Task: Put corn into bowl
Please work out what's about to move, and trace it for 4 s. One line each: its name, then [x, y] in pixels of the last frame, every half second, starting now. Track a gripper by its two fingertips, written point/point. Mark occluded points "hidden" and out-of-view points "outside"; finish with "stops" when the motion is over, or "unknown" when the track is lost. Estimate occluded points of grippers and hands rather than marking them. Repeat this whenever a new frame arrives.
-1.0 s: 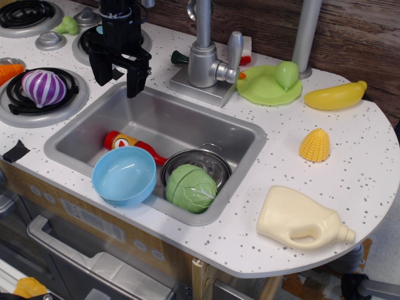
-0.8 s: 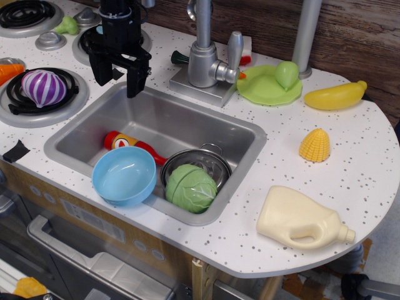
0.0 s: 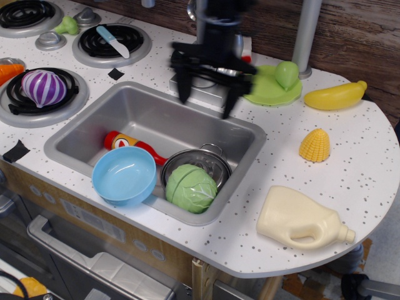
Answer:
yellow toy corn: [315, 146] [315, 146] [315, 146] [310, 146] [296, 139] [264, 127] [191, 140] [130, 153] [117, 167]
black robot gripper: [182, 103]/[225, 118] [269, 125]/[317, 139] [298, 130]/[344, 142] [291, 141]/[329, 150] [283, 135]/[315, 143] [249, 122]/[283, 131] [178, 135]/[210, 144] [117, 148]/[149, 156] [102, 161]/[137, 169]

